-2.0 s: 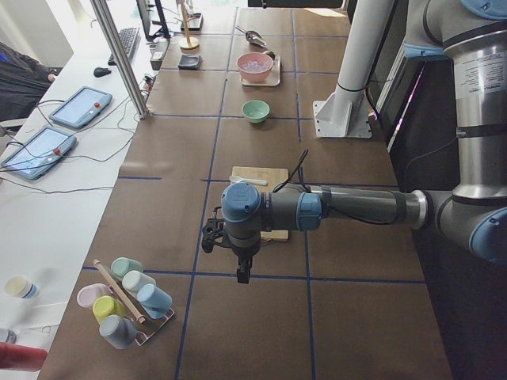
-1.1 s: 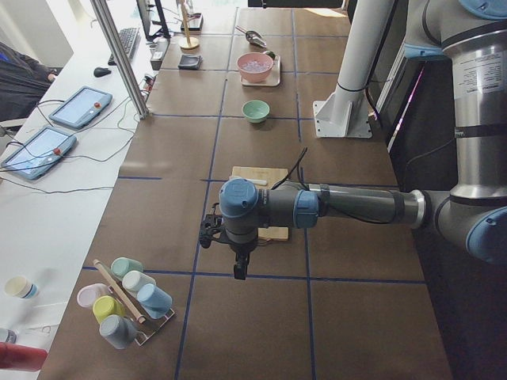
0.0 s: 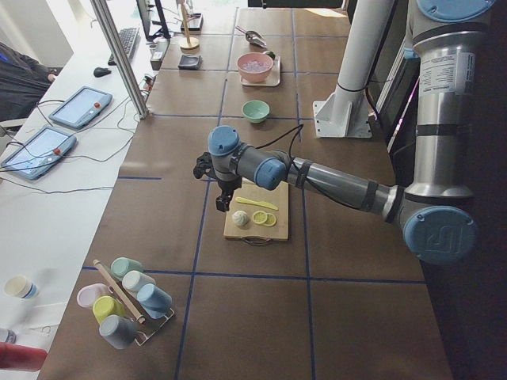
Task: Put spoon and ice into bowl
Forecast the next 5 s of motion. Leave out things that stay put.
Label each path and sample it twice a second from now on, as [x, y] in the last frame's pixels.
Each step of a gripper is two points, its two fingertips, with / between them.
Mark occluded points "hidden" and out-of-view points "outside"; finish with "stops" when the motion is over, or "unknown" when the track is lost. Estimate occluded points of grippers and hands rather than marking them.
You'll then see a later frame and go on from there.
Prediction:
white spoon: hidden [247, 180] [247, 180] [247, 180] [247, 180] [247, 180] [247, 179] [247, 166] [248, 154] [248, 141] [254, 128]
robot's left gripper: [227, 209]/[239, 188] [241, 192]/[247, 174] [248, 185]/[253, 168] [244, 184]/[249, 170] [243, 186]/[247, 174] [245, 186]/[248, 176] [246, 185]/[249, 177] [248, 182]/[249, 180] [247, 172]/[248, 169] [248, 143]/[250, 141] [261, 123]/[262, 121]

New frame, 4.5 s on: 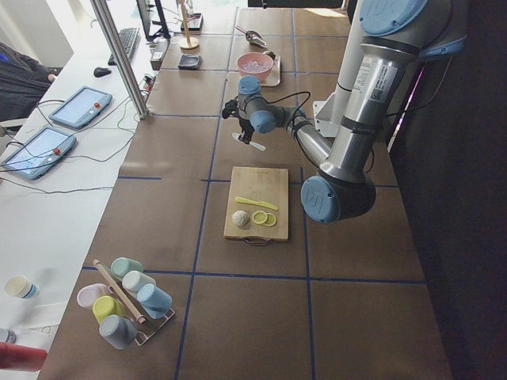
white spoon: [248, 142] [254, 129] [259, 116] [261, 110] [259, 113] hidden hidden [259, 113] stops
robot's left gripper: [248, 145]/[249, 142] [261, 124]/[262, 122] [261, 113]/[262, 111] [259, 111]/[261, 109] [253, 113]/[263, 103] [243, 125]/[255, 115] [220, 158]/[233, 144] [214, 209]/[223, 188] [232, 257]/[240, 230] [231, 262]/[242, 235] [230, 261]/[241, 234]
robot's right gripper: [269, 13]/[268, 7] [269, 13]/[268, 7] [270, 13]/[268, 7] [270, 13]/[268, 7] [270, 13]/[268, 7] [268, 12]/[266, 6] [267, 12]/[264, 6] [264, 12]/[261, 7] [257, 14]/[254, 9] [250, 26]/[248, 21] [251, 51]/[250, 44]

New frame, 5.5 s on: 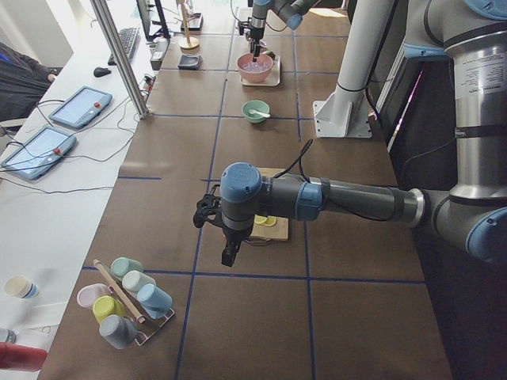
clear ice cube: [255, 66] [255, 66] [255, 66] [255, 65] [254, 65] [254, 64] [252, 84] [250, 104] [251, 109] [252, 114] [253, 116]
robot's right gripper: [258, 65]/[256, 57] [262, 71]/[259, 64] [260, 69]/[257, 64] [260, 70]/[257, 66] [259, 69]/[258, 67] [257, 71]/[256, 69] [253, 88]/[253, 86] [254, 108]/[256, 106] [257, 112]/[259, 110] [257, 115]/[263, 106] [252, 110]/[259, 101]

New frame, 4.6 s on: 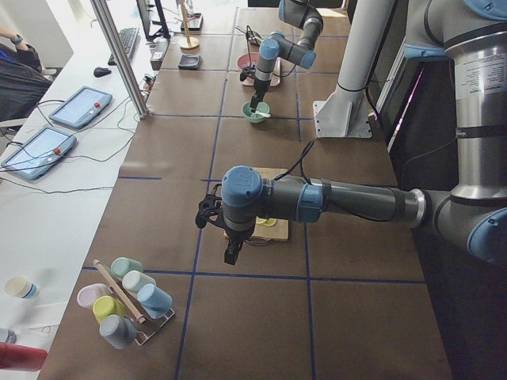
robot's left gripper: [233, 258]/[244, 231] [235, 263]/[244, 235] [240, 279]/[248, 251] [241, 285]/[248, 256] [240, 282]/[247, 253] [239, 283]/[246, 255] [238, 283]/[246, 254] [242, 285]/[250, 256] stops
robot's right gripper: [256, 115]/[263, 105] [249, 107]/[255, 97] [227, 80]/[232, 71] [218, 43]/[218, 34] [229, 17]/[227, 9] [250, 5]/outside [260, 4]/outside stops

